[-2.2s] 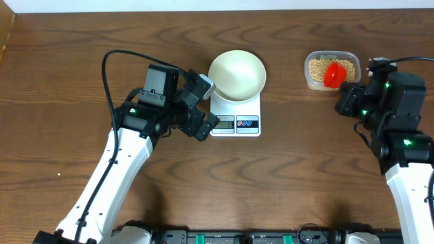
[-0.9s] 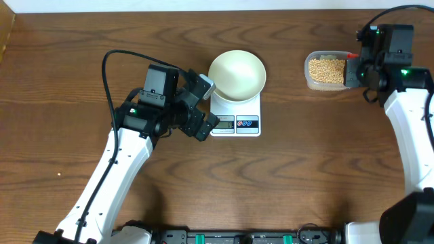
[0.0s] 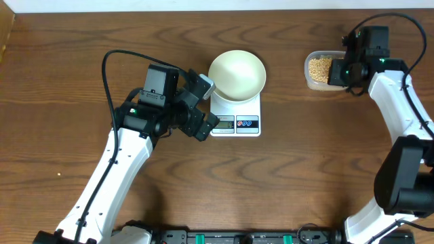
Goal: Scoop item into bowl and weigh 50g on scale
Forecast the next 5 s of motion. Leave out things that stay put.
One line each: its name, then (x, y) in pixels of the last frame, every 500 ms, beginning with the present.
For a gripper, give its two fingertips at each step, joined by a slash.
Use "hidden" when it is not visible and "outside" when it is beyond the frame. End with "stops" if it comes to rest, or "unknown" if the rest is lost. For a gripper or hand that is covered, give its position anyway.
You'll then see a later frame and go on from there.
red measuring scoop: hidden (338, 70) (337, 71) (340, 70) (346, 67) (345, 61) (341, 55) (310, 55) (266, 59) (252, 63) (245, 68)
robot's right gripper: (335, 74)/(335, 74) (334, 75)/(334, 75) (338, 76)/(338, 76) (349, 76)/(349, 76) (360, 73)/(360, 73) (366, 68)/(366, 68) (362, 64)/(362, 64) (329, 61)/(329, 61) (282, 62)/(282, 62) (256, 69)/(256, 69) (250, 79)/(250, 79)

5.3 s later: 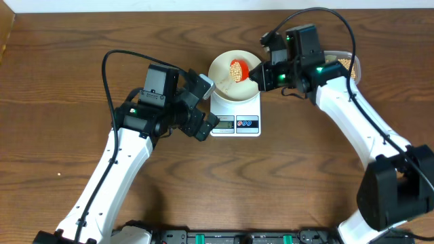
red measuring scoop: (241, 71) (240, 70) hidden (254, 54) (300, 59) (347, 66) (350, 72) (348, 72) (346, 71) (344, 70) (348, 64)
robot's right gripper: (250, 75)/(250, 75) (246, 78)/(246, 78) (247, 76)/(247, 76) (251, 68)/(251, 68) (304, 63)/(304, 63) (359, 72)/(359, 72) (351, 78)/(351, 78) (329, 77)/(329, 77) (345, 77)/(345, 77) (356, 75)/(356, 75) (364, 71)/(364, 71)

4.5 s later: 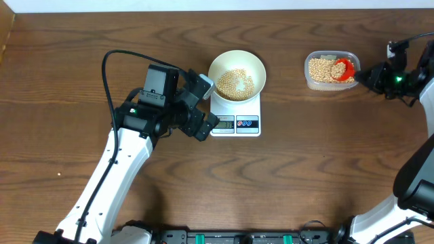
red measuring scoop: (344, 70) (348, 64) (340, 55) (285, 52) (242, 62) (242, 62) (245, 67) (246, 60) (246, 60) (250, 64) (256, 64)
robot's right gripper: (356, 75)/(356, 75) (364, 71)/(364, 71) (356, 64)/(356, 64) (305, 60)/(305, 60) (260, 65)/(260, 65) (258, 66)/(258, 66) (260, 70)/(260, 70) (262, 64)/(262, 64) (258, 65)/(258, 65) (264, 66)/(264, 66) (267, 66)/(267, 66)

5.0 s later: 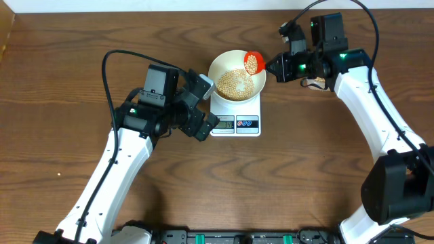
red measuring scoop: (256, 64) (254, 64) (250, 64) (246, 65) (243, 65) (246, 64) (247, 63) (249, 63) (250, 62) stops
robot's right gripper: (267, 66)/(267, 66) (264, 67)/(264, 67) (256, 69)/(256, 69) (256, 69)/(256, 69) (256, 69)/(256, 69) (258, 68)/(258, 68) (259, 67)/(259, 67) (261, 67)/(261, 67) (261, 67)/(261, 67) (261, 67)/(261, 67) (262, 63)/(262, 63)

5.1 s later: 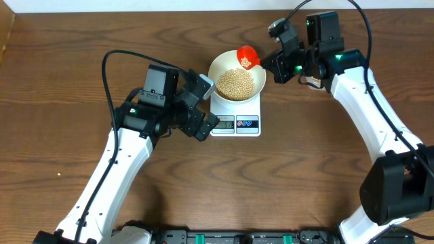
red measuring scoop: (250, 58) (246, 54) (292, 52) (338, 49) (347, 58) hidden (322, 44) (256, 34) (245, 58) (247, 62) (242, 66)
robot's right gripper: (262, 62)/(262, 62) (261, 58)/(261, 58) (304, 48)/(304, 48) (350, 56)/(350, 56) (352, 64)/(352, 64) (355, 63)/(355, 63) (326, 49)/(326, 49) (268, 43)/(268, 43) (256, 62)/(256, 62) (256, 67)/(256, 67) (250, 72)/(250, 72)

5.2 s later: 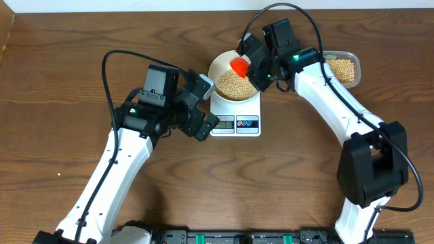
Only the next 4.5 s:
red measuring scoop: (241, 67) (239, 69) (236, 73) (237, 73) (238, 65) (241, 58) (248, 54) (269, 49) (322, 56) hidden
robot's right gripper: (249, 72)/(249, 72) (247, 75)/(247, 75) (244, 78)/(244, 78) (244, 78)/(244, 78) (250, 65)/(250, 65) (251, 61)/(251, 61) (259, 58)/(259, 58) (286, 51)/(286, 51) (344, 59)/(344, 59) (343, 66)/(343, 66)

